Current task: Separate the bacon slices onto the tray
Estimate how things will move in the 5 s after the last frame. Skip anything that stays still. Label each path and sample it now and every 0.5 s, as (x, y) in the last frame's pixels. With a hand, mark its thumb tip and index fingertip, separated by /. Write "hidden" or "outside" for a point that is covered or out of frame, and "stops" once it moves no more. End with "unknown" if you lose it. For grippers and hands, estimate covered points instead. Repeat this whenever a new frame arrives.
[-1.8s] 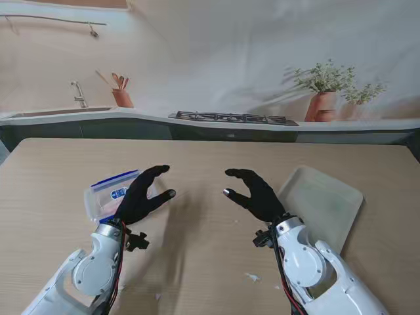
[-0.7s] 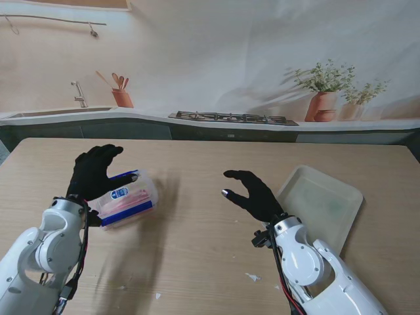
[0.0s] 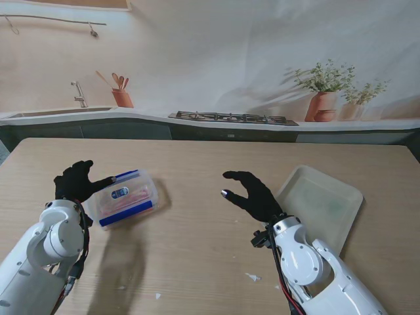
clear container with blue latches: (123, 199) (123, 199) (123, 199) (135, 197) (155, 197) (170, 199) (181, 201) (184, 206) (193, 212) (199, 217) (200, 217)
clear lid with blue label: (121, 195) (121, 195) (122, 195) (133, 193) (154, 193) (169, 195) (179, 197) (183, 202) (192, 208) (199, 213) (200, 213)
pink bacon slices: (125, 203) (125, 203) (126, 203) (138, 201) (158, 201) (172, 202) (183, 204) (186, 209) (195, 215) (202, 220) (203, 220)
left hand: (114, 179)/(92, 163) (115, 183)/(93, 173) (119, 189)/(101, 177) (131, 189)/(117, 176) (150, 188)/(138, 175) (164, 187)/(153, 175) (175, 187)/(164, 176) (178, 188)/(169, 179) (188, 191)/(179, 183) (196, 193)/(187, 185) (199, 191)/(189, 183)
right hand: (222, 192)/(224, 175) (224, 192)/(225, 175) (225, 192)/(227, 173) (228, 191)/(229, 173) (218, 185)/(220, 170) (209, 183)/(213, 174) (202, 186)/(207, 181) (203, 196)/(207, 192) (212, 203)/(216, 199) (219, 209)/(222, 204) (219, 209)/(222, 202)

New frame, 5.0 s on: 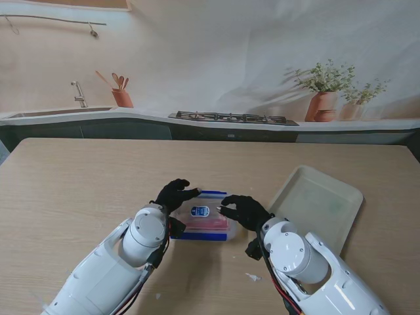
left hand: (199, 191)/(189, 183) (198, 186)/(188, 175) (187, 179)/(180, 165) (172, 183)/(175, 167) (172, 206)/(182, 194) (174, 222)/(185, 212) (176, 224)/(187, 215) stops
right hand: (219, 209)/(222, 202) (223, 203)/(226, 195) (228, 198)/(232, 187) (227, 198)/(230, 185) (212, 214)/(212, 201) (205, 228)/(202, 217) (203, 237)/(199, 226) (201, 242)/(198, 232) stops

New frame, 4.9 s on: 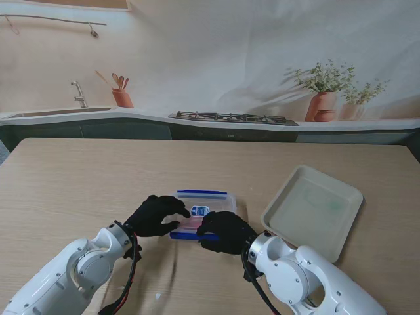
left hand: (178, 224)/(189, 216) (178, 223)/(189, 215) (178, 223)/(190, 215) (179, 223)/(190, 215) (179, 223)/(191, 215) (180, 223)/(191, 215) (180, 223)/(192, 215) (180, 222)/(192, 215) (180, 222)/(193, 215) (180, 223)/(192, 215) (174, 212)/(179, 200)
right hand: (200, 242)/(198, 233) (202, 244)/(201, 228) (205, 234)/(202, 219) (208, 214)/(203, 205) (209, 204)/(206, 196) (209, 202)/(206, 194) (208, 200)/(205, 192) (208, 198)/(204, 190) (208, 199)/(206, 190) (210, 199)/(208, 190) (213, 195)/(215, 179)

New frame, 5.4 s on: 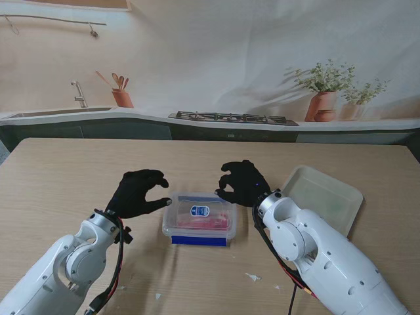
left hand: (170, 201)/(167, 185) (165, 202)/(158, 195) (168, 211)/(163, 208) (170, 211)/(163, 209) (171, 212)/(163, 209) (172, 212)/(164, 210) (172, 212)/(164, 209) (172, 212)/(163, 209) (171, 212)/(163, 208) (171, 213)/(162, 208) (171, 211)/(160, 202)
right hand: (217, 192)/(222, 169) (230, 199)/(237, 176) (236, 206)/(246, 186) (231, 210)/(243, 192) (226, 210)/(239, 195) (225, 206)/(237, 194) (225, 201)/(236, 192) (225, 199)/(235, 189) (225, 198)/(233, 187) (224, 196)/(232, 185) (223, 197)/(230, 186)

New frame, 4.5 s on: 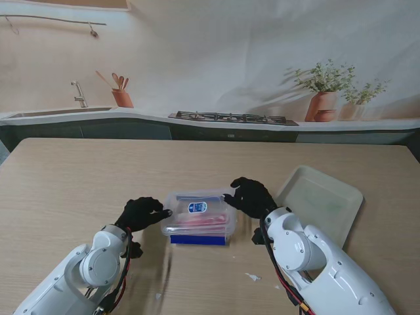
clear lid with blue label: (198, 210) (195, 209) (192, 209) (189, 208) (187, 207) (186, 207) (183, 207) (176, 209) (168, 210) (159, 201) (143, 194)
left hand: (171, 213)/(162, 208) (171, 211)/(160, 202) (170, 209)/(159, 195) (167, 205)/(157, 190) (162, 203)/(154, 189) (161, 203)/(152, 190) (156, 201)/(148, 188) (151, 196)/(145, 185) (144, 189)/(140, 181) (134, 180)/(129, 173) (118, 175)/(112, 169)
right hand: (224, 196)/(232, 185) (223, 197)/(230, 186) (221, 198)/(228, 186) (220, 199)/(227, 188) (219, 200)/(226, 190) (219, 201)/(226, 190) (220, 201)/(228, 190) (221, 199)/(229, 189) (223, 198)/(229, 191) stops

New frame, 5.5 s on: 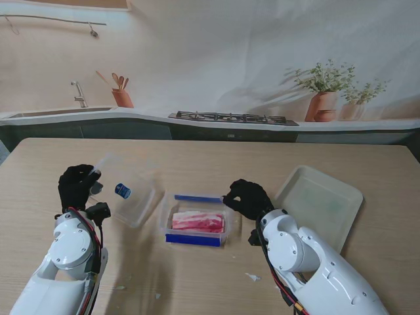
clear lid with blue label: (123, 191) (123, 201) (124, 211) (125, 221) stops
left hand: (99, 173)/(93, 168) (94, 181)/(86, 175) (92, 187)/(82, 180) (91, 193)/(78, 185) (112, 188)/(96, 170) (145, 200)/(140, 170) (165, 221)/(170, 184) (165, 228)/(172, 192) (165, 229)/(173, 193) stops
right hand: (223, 198)/(228, 193) (223, 198)/(228, 193) (223, 197)/(228, 193) (223, 197)/(228, 193) (223, 197)/(228, 193) (224, 196)/(228, 192) (225, 196)/(228, 191) (225, 196)/(228, 192) (211, 198)/(214, 193) (197, 200)/(201, 194) (184, 201)/(188, 196)

